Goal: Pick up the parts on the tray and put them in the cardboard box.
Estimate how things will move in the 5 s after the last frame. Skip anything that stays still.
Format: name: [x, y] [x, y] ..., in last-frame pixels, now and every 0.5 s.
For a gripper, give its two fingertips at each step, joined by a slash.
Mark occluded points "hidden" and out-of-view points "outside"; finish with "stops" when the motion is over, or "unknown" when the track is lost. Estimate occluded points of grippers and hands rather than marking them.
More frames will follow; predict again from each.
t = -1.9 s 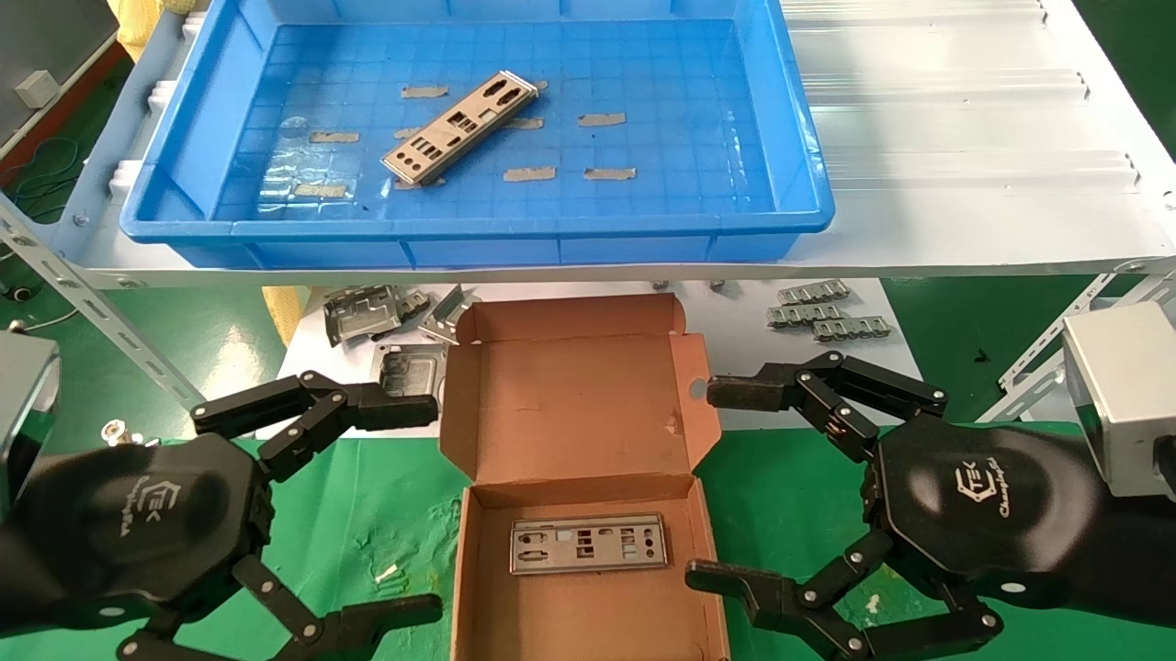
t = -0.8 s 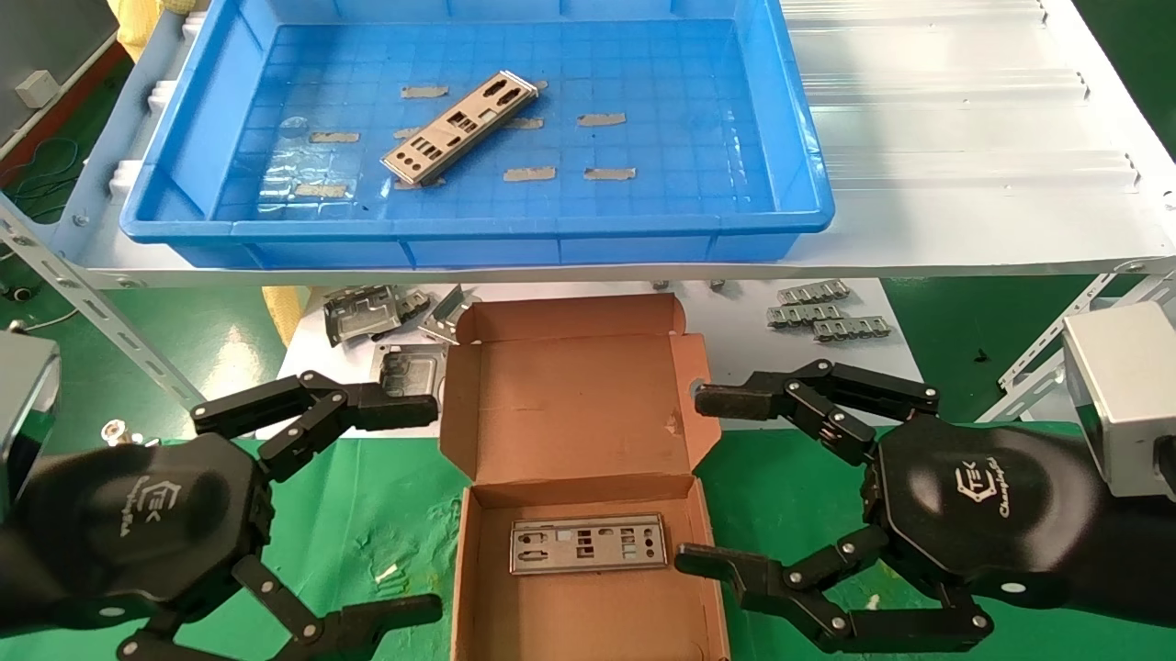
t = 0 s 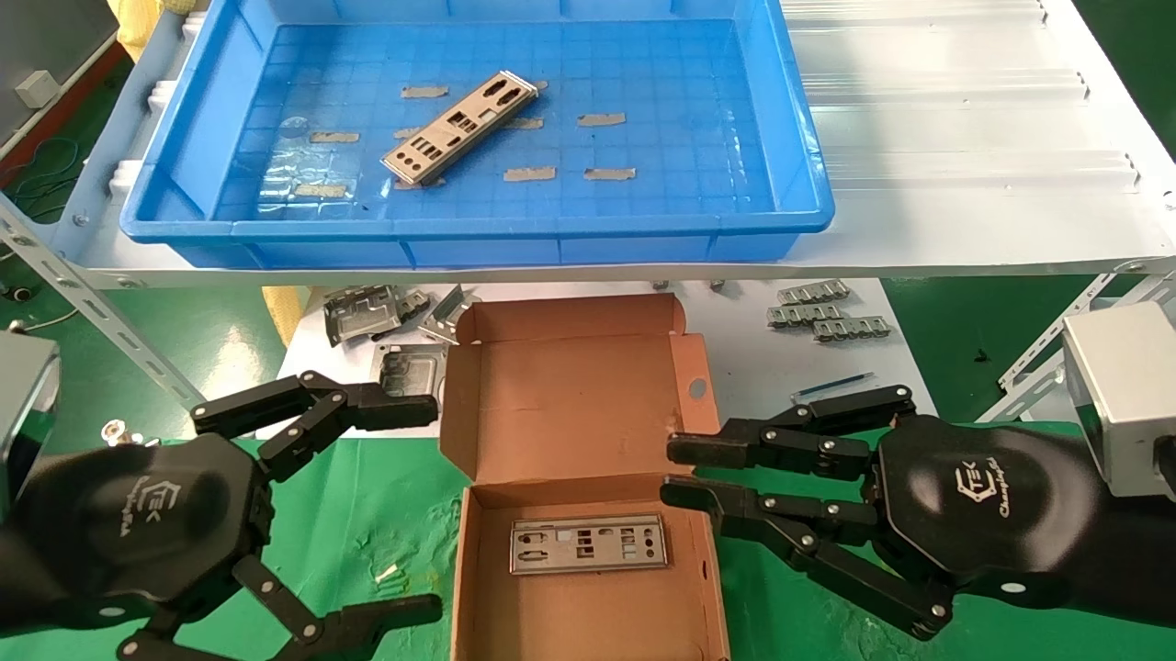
robot's left gripper: [417, 576]/[417, 414] [461, 388]/[438, 259] [509, 165]/[465, 75] [515, 83]/[462, 14] [506, 70]/[450, 10] [506, 74]/[451, 15] [510, 97]/[455, 43] [508, 98]/[452, 47] [508, 106]/[454, 62] [505, 103]/[465, 73] [500, 88]/[477, 72]
robot's right gripper: [665, 502]/[670, 444] [663, 478]/[665, 465] stops

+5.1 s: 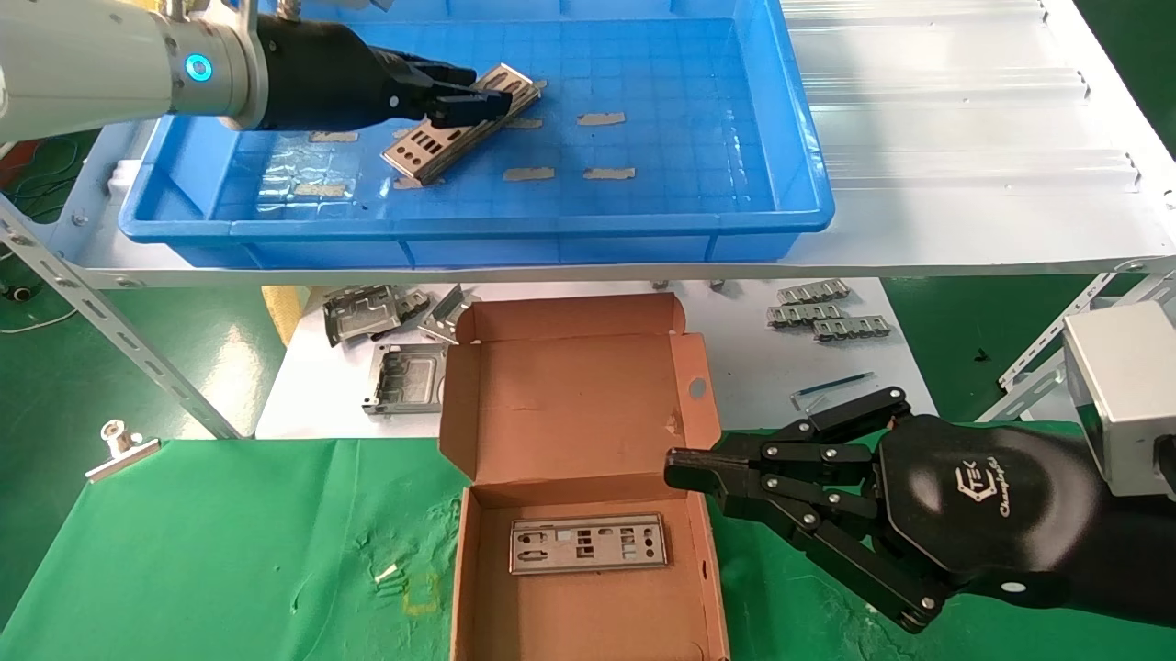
metal I/O shield plate: [459, 121] [465, 82] [512, 117] [552, 390] [572, 493] [575, 522] [577, 545] stops
robot's left gripper: [499, 83]/[477, 66] [508, 23]/[485, 5] [563, 82]/[547, 54] [592, 384]/[586, 347] [629, 526]/[625, 491] [620, 565]/[621, 530] [628, 574]/[626, 520] [639, 597]/[632, 503] [632, 600]/[623, 494] [600, 577]/[586, 467] [552, 558]/[536, 441]
robot's right gripper: [664, 476]/[664, 467] [664, 476]/[664, 467] [664, 476]/[664, 467] [664, 476]/[664, 467] [664, 476]/[664, 467] [664, 476]/[664, 467] [664, 478]/[665, 464] [665, 501]/[670, 443] [679, 547]/[689, 410] [693, 574]/[703, 394] [696, 578]/[706, 392]

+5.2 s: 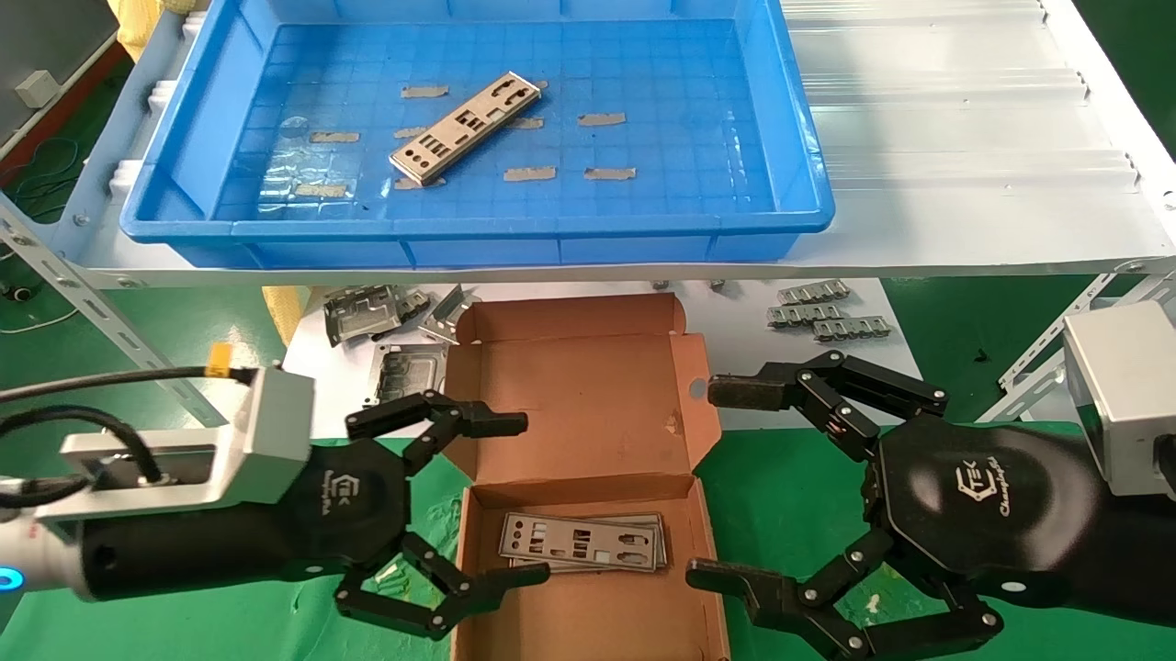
robot's left gripper: [529, 554]/[514, 432] [464, 561]/[455, 419] [408, 585]/[410, 420] stops

